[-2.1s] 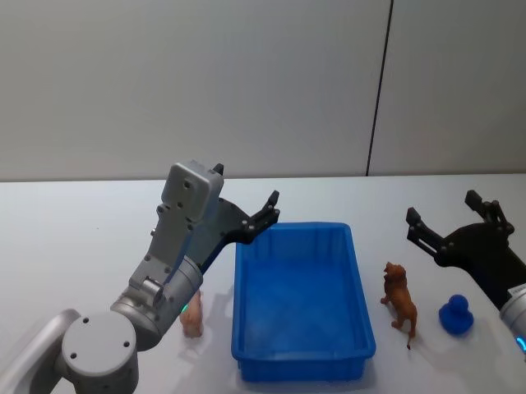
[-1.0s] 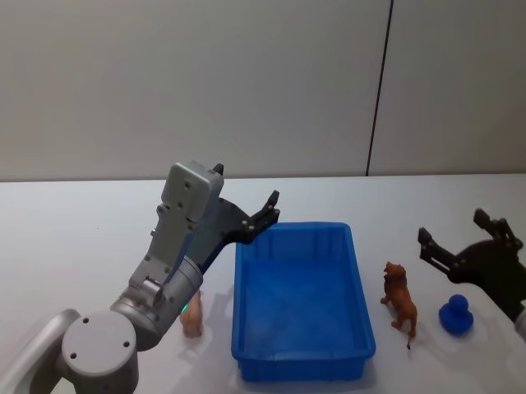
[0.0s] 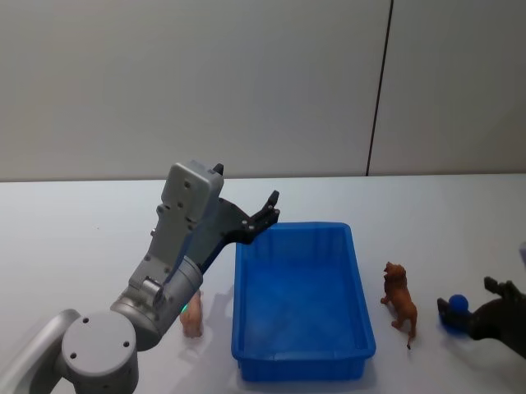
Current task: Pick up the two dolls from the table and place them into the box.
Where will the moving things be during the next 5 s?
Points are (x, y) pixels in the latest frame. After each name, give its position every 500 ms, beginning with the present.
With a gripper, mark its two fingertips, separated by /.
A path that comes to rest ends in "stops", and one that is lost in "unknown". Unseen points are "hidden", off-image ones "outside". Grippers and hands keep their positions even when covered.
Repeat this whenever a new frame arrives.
blue toy figure: (456, 316) (456, 311) (455, 305) (441, 291) (406, 265) (370, 257) (333, 276) (310, 271) (303, 262) stops
robot's right gripper: (441, 305)/(484, 284) (437, 326)/(476, 306) (443, 323)/(465, 312) (440, 296)/(458, 288) (410, 262)/(424, 253) (354, 269)/(363, 261) (311, 298)/(331, 278) (310, 300)/(345, 266) (357, 287)/(397, 259) (390, 301)/(431, 277) (391, 322)/(429, 300)

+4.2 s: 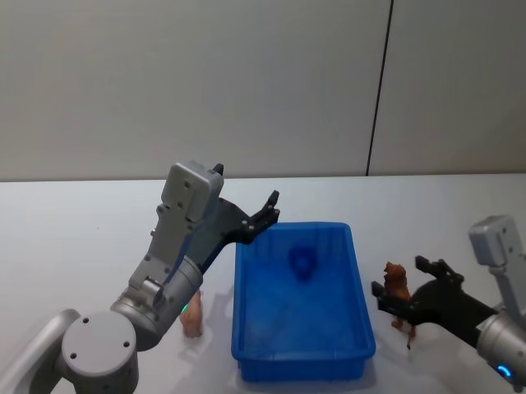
blue toy figure: (302, 262) (302, 262) (302, 262) (302, 262) (302, 262) (302, 262) (302, 262) (292, 269) (281, 277) (272, 282) (272, 282)
brown toy lion: (399, 300) (400, 299) (400, 298) (399, 292) (393, 264) (353, 280) (305, 306) (306, 309) (306, 311) stops
robot's left gripper: (221, 166)/(273, 192) (221, 166)/(273, 192) (221, 166)/(273, 192) (221, 166)/(273, 192) (221, 166)/(273, 192) (221, 166)/(273, 192) (221, 166)/(273, 192) (221, 166)/(273, 192) (221, 166)/(273, 192) (218, 167)/(271, 194) (190, 192)/(244, 216)
robot's right gripper: (374, 289)/(415, 264) (393, 311)/(434, 288) (391, 322)/(422, 305) (400, 313)/(413, 306) (396, 284)/(407, 277) (359, 261)/(371, 252) (307, 276)/(323, 259) (303, 280)/(337, 248) (355, 273)/(394, 244) (390, 273)/(430, 245) (400, 273)/(441, 245)

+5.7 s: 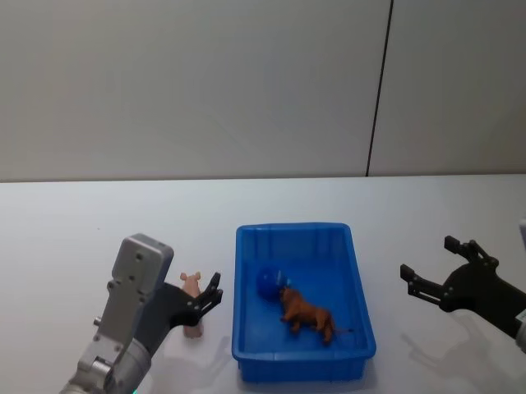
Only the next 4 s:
blue toy figure: (272, 282) (272, 282) (272, 282) (272, 282) (272, 282) (272, 282) (272, 282) (284, 265) (288, 267)
pink toy pig: (192, 305) (192, 305) (191, 305) (190, 303) (191, 289) (210, 252) (240, 207) (281, 293) (282, 292)
robot's left gripper: (161, 253)/(215, 274) (161, 280)/(212, 298) (163, 291)/(211, 308) (171, 297)/(208, 310) (179, 296)/(198, 303) (178, 249)/(197, 258) (225, 209)/(245, 220) (260, 203)/(294, 226) (250, 187)/(298, 219)

